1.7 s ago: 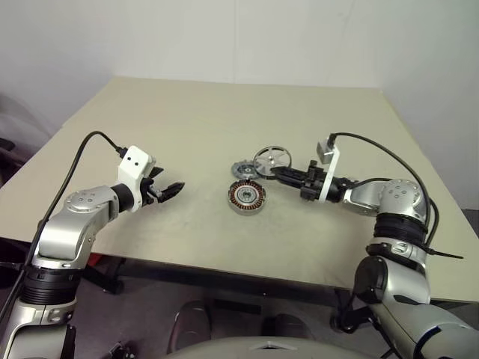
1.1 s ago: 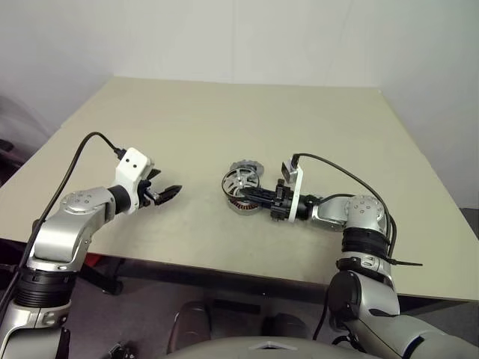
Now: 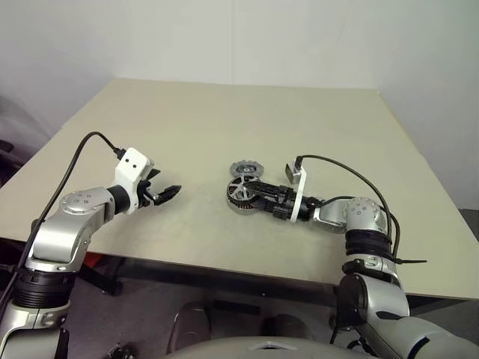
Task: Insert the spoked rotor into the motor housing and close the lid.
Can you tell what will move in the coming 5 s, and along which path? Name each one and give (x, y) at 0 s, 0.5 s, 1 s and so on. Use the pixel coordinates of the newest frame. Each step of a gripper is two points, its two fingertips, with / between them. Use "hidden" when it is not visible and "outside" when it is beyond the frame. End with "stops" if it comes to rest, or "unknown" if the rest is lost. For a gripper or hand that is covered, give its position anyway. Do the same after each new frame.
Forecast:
gray motor lid: (246, 169) (245, 169) (244, 170) (243, 170) (243, 170) (243, 170) (243, 170) (239, 168) stops
left gripper: (161, 171)/(182, 186) (161, 170)/(182, 185) (160, 169)/(182, 184) (160, 168)/(182, 183) (161, 168)/(182, 182) (161, 167)/(183, 182) (162, 166)/(183, 181) (178, 170)/(197, 188) (186, 177)/(203, 197) stops
right gripper: (243, 184)/(250, 203) (252, 186)/(256, 200) (260, 188)/(262, 196) (251, 187)/(254, 189) (237, 184)/(239, 182) (237, 187)/(239, 185) (244, 180)/(246, 175) (258, 215)/(242, 191) (256, 226)/(241, 203) (263, 221)/(249, 198) (262, 221)/(248, 197)

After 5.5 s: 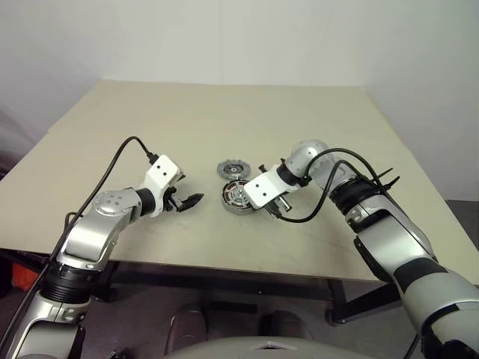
silver spoked rotor: (239, 194) (237, 194) (236, 194) (233, 195) (229, 194) (220, 185) (217, 174) (216, 180) stops
round motor housing: (239, 197) (237, 197) (236, 196) (233, 197) (229, 196) (220, 188) (218, 178) (216, 183) stops
gray motor lid: (234, 170) (229, 171) (227, 169) (235, 171) (244, 176) (257, 188) (254, 182) (252, 188) stops
left gripper: (186, 176)/(204, 194) (185, 178)/(204, 196) (183, 177)/(203, 195) (181, 179)/(201, 197) (178, 182)/(198, 199) (173, 185)/(194, 201) (172, 185)/(195, 200) (175, 180)/(196, 196) (167, 176)/(187, 192) (172, 178)/(192, 195) (172, 180)/(191, 197)
right gripper: (254, 209)/(246, 200) (251, 209)/(245, 200) (249, 209)/(242, 200) (233, 207)/(229, 199) (217, 202)/(216, 196) (204, 187)/(205, 182) (198, 167)/(200, 165) (200, 143)/(203, 143) (259, 168)/(264, 165) (270, 185)/(273, 187) (273, 192)/(276, 195)

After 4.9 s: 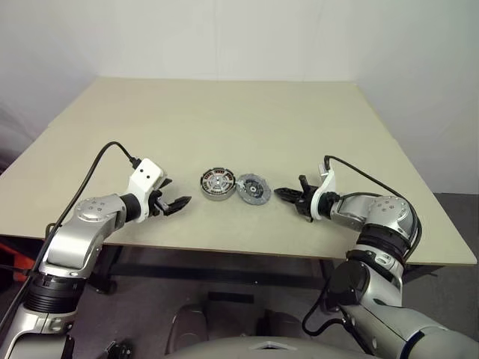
gray motor lid: (254, 189) (254, 191) (251, 190) (254, 177) (242, 160) (244, 161) (242, 161) (222, 168) (218, 171) stops
left gripper: (172, 180)/(192, 197) (170, 179)/(189, 197) (168, 179)/(189, 196) (168, 179)/(187, 196) (167, 178)/(186, 196) (166, 178)/(186, 195) (166, 178)/(186, 195) (166, 178)/(185, 195) (165, 177)/(185, 194) (166, 175)/(186, 192) (163, 177)/(184, 194)
right gripper: (274, 191)/(276, 193) (270, 195)/(275, 204) (261, 195)/(264, 203) (246, 177)/(248, 181) (235, 154)/(239, 158) (237, 155)/(240, 159) (234, 153)/(238, 157) (222, 159)/(225, 163) (219, 159)/(222, 162) (218, 155)/(222, 156) (202, 167)/(209, 161)

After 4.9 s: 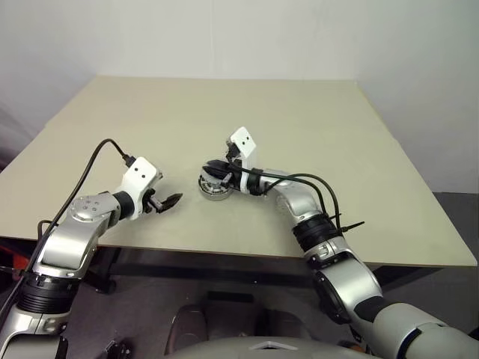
left gripper: (162, 177)/(183, 194) (165, 179)/(185, 196) (168, 182)/(187, 199) (167, 181)/(187, 198) (166, 181)/(186, 198) (162, 182)/(183, 198) (162, 182)/(182, 199) (161, 183)/(181, 200) (159, 186)/(179, 202) stops
right gripper: (202, 167)/(207, 162) (202, 167)/(215, 158) (203, 168)/(222, 155) (203, 172)/(223, 159) (204, 172)/(222, 160) (207, 166)/(219, 159) (204, 171)/(221, 159) (202, 176)/(220, 161) (203, 177)/(219, 162) (204, 177)/(219, 163) (203, 180)/(217, 166)

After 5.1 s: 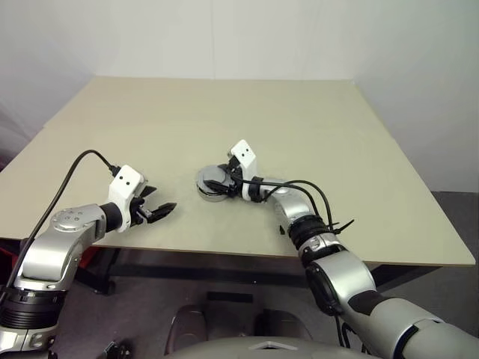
left gripper: (157, 188)/(177, 203) (157, 188)/(177, 203) (158, 188)/(178, 203) (159, 188)/(179, 204) (180, 180)/(201, 190) (197, 162)/(204, 162) (206, 175)/(209, 178) (206, 182)/(208, 186) (210, 187)/(212, 191) stops
right gripper: (203, 181)/(217, 166) (204, 185)/(217, 168) (205, 185)/(218, 168) (206, 185)/(219, 168) (206, 185)/(219, 168) (207, 185)/(219, 168) (207, 186)/(220, 168) (207, 188)/(223, 167) (206, 181)/(222, 162) (208, 168)/(224, 154) (243, 169)/(245, 171)

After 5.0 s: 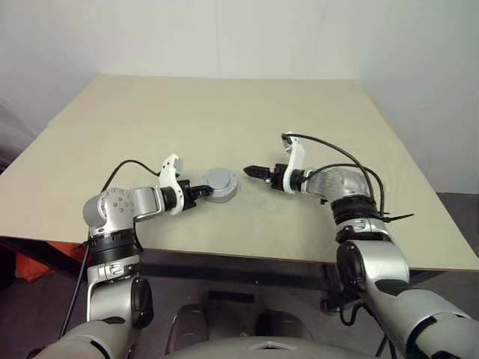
round motor housing: (221, 186) (220, 186) (221, 186) (218, 184) (214, 183) (211, 182) (209, 181) (207, 178) (206, 174) (213, 146) (213, 138)
gray motor lid: (220, 182) (220, 182) (220, 181) (216, 180) (212, 178) (209, 177) (206, 176) (205, 174) (205, 170) (212, 140) (213, 133)
left gripper: (211, 188)/(213, 191) (210, 187)/(211, 191) (207, 187)/(209, 191) (205, 188)/(206, 192) (202, 188)/(204, 192) (199, 188)/(201, 191) (197, 187)/(199, 191) (194, 175)/(197, 179) (192, 156)/(194, 159) (178, 148)/(180, 151) (164, 141)/(165, 144)
right gripper: (243, 169)/(245, 171) (230, 187)/(233, 189) (223, 182)/(238, 191) (217, 174)/(233, 187) (213, 169)/(228, 184) (214, 171)/(225, 182) (215, 172)/(221, 180) (215, 170)/(221, 178) (216, 166)/(221, 174) (223, 139)/(226, 149) (225, 132)/(227, 142)

